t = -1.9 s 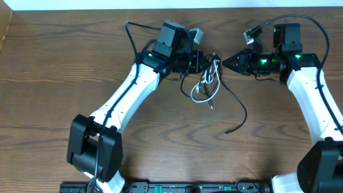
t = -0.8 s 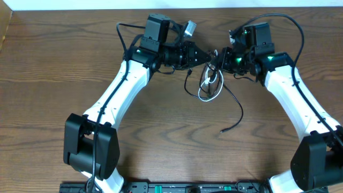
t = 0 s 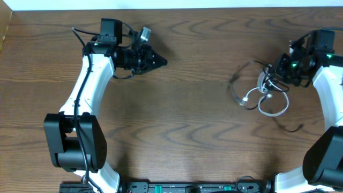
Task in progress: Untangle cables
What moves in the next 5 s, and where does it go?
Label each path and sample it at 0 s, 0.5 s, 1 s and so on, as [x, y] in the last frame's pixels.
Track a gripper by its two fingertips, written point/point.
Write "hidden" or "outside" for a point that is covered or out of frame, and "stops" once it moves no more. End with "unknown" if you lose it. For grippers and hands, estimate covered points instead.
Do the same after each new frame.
white cable: [267, 93] [243, 92] [227, 77] [221, 69] [214, 63] [207, 57] [206, 57] [206, 58] [210, 71] [205, 75] [211, 82]
tangled black cable: [262, 91] [242, 90] [230, 79] [226, 75] [218, 69] [211, 62] [211, 62] [211, 63] [212, 71] [201, 73] [206, 78]
robot's left gripper: [167, 62]/[167, 62] [173, 64]/[174, 63] [190, 57]/[192, 57] [208, 56]/[213, 55] [213, 49]/[218, 48] [220, 43]/[226, 43] [221, 39]/[227, 39] [230, 42]/[231, 42] [208, 56]/[208, 56] [176, 67]/[177, 66] [165, 81]/[174, 79]
robot's right gripper: [269, 71]/[269, 71] [245, 68]/[245, 68] [235, 47]/[235, 47] [237, 43]/[237, 43] [221, 22]/[221, 22] [219, 22]/[219, 22] [218, 23]/[218, 23] [218, 25]/[218, 25] [226, 47]/[226, 47] [216, 58]/[216, 58] [217, 61]/[217, 61]

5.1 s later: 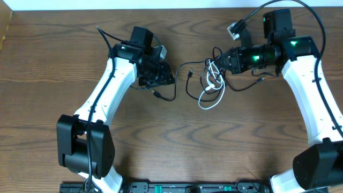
white cable: [213, 84] [213, 84] [213, 85] [212, 85] [216, 73] [220, 69] [208, 63] [192, 69] [176, 75] [172, 78] [176, 78]
tangled black cable: [208, 80] [209, 83] [209, 83] [210, 84] [226, 77] [228, 77] [219, 73] [202, 81] [186, 90] [181, 92] [184, 90]
robot's left gripper: [167, 81]/[176, 80] [190, 61]/[197, 60] [208, 69]/[218, 67] [213, 68]/[214, 68] [193, 66]/[194, 66] [191, 60]/[192, 60] [165, 41]/[165, 40] [151, 39]/[152, 39] [171, 59]/[171, 59] [164, 70]/[165, 70] [160, 71]/[161, 71]
robot's right gripper: [216, 63]/[216, 63] [217, 63]/[217, 63] [217, 63]/[217, 63] [220, 64]/[220, 64] [286, 69]/[286, 69] [283, 74]/[283, 74] [277, 85]/[277, 85] [271, 98]/[274, 100] [246, 86]/[258, 90] [192, 68]/[202, 68] [180, 82]/[185, 83]

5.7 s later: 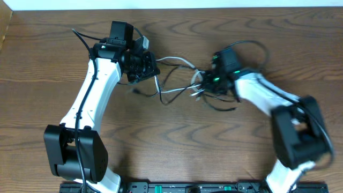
white cable: [181, 78] [188, 83] [185, 97] [187, 104] [191, 108] [196, 112] [198, 114] [200, 115] [208, 112] [210, 109] [205, 107]
tangled black cable: [189, 88] [196, 96] [191, 108] [192, 114] [197, 117] [202, 119] [206, 121] [210, 120] [217, 116] [217, 112] [210, 107]
robot's left gripper: [160, 70]/[161, 70] [159, 69]/[160, 68] [154, 75]/[166, 71] [181, 66]/[191, 65] [198, 79]/[203, 80] [203, 82]/[207, 86] [207, 85]/[210, 88] [206, 91]/[206, 92] [200, 87]/[200, 88] [198, 82]/[199, 82] [181, 79]/[182, 79]
robot's right gripper: [203, 85]/[203, 85] [215, 86]/[215, 86] [215, 89]/[215, 89] [208, 98]/[208, 98] [209, 96]/[209, 96] [210, 95]/[210, 95] [210, 95]/[210, 95] [209, 86]/[209, 86] [238, 90]/[238, 90] [230, 94]/[251, 95] [214, 74]/[223, 70]

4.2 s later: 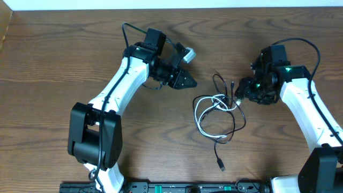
white cable: [214, 111] [208, 108] [205, 106] [205, 105] [206, 101] [206, 100] [204, 100] [201, 100] stops
tangled black cable: [221, 115] [215, 110] [206, 106] [208, 104] [208, 100] stops
robot's left gripper: [198, 83]/[198, 83] [196, 82]/[196, 82] [178, 77]/[179, 77] [192, 90]/[197, 89] [190, 84]/[195, 83] [192, 90]/[196, 90] [188, 93]/[190, 92] [188, 76]/[189, 75] [188, 63]/[189, 63] [175, 64]/[176, 64] [175, 64]/[176, 64]
robot's right gripper: [236, 94]/[251, 98] [226, 82]/[240, 79] [206, 76]/[217, 72] [221, 73]/[235, 73] [221, 74]/[235, 74] [221, 77]/[236, 76] [221, 77]/[236, 76] [221, 77]/[234, 76] [211, 73]/[222, 73] [209, 90]/[215, 90] [207, 93]/[214, 94]

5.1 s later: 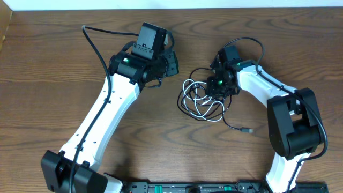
white cable: [200, 100] [198, 93] [202, 82] [204, 82] [204, 81] [204, 80] [207, 81] [206, 81] [200, 79] [194, 75] [192, 65]
tangled black cable: [207, 100] [206, 95] [205, 100] [206, 99] [206, 98] [206, 97] [208, 99] [212, 100] [213, 101] [206, 95] [204, 84]
robot's left gripper: [175, 64]/[176, 64] [175, 64]/[176, 64] [191, 57]/[192, 57] [198, 69]/[203, 72] [195, 67]/[199, 69] [198, 57]/[206, 61] [211, 60]/[211, 61] [205, 50]/[206, 50] [196, 49]/[197, 49] [197, 50]/[198, 50] [200, 53]/[201, 53]
robot's right gripper: [207, 93]/[211, 93] [201, 81]/[201, 81] [210, 65]/[210, 65] [213, 64]/[213, 64] [212, 65]/[212, 65] [211, 66]/[211, 66] [210, 67]/[212, 66] [220, 67]/[236, 67] [208, 75]/[222, 70] [191, 68]/[204, 59] [203, 47]/[225, 50]

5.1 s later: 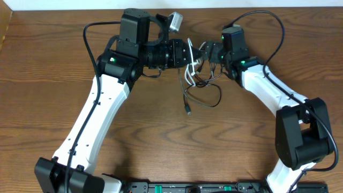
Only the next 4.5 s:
white cable: [192, 63] [193, 76] [186, 83] [185, 83] [193, 81] [205, 76] [198, 75] [193, 73] [191, 82] [169, 68]
tangled black cable: [204, 82] [209, 82] [205, 88] [205, 89] [215, 84] [232, 77] [227, 72] [212, 78] [208, 86] [206, 88]
robot's left gripper: [201, 54]/[202, 54] [195, 78]/[195, 78] [192, 77]/[192, 77] [192, 77]/[192, 78] [191, 79]/[191, 79] [183, 80]/[184, 80] [161, 79]/[162, 79] [121, 76]/[122, 76] [118, 75]/[119, 75] [133, 16]/[134, 16]
robot's right gripper: [209, 46]/[231, 51] [223, 56]/[239, 63] [201, 64]/[214, 69] [183, 69]/[189, 72] [195, 51]/[195, 51] [231, 36]/[231, 36] [224, 34]/[224, 34] [260, 51]/[260, 51] [265, 55]/[272, 59] [227, 54]/[244, 55]

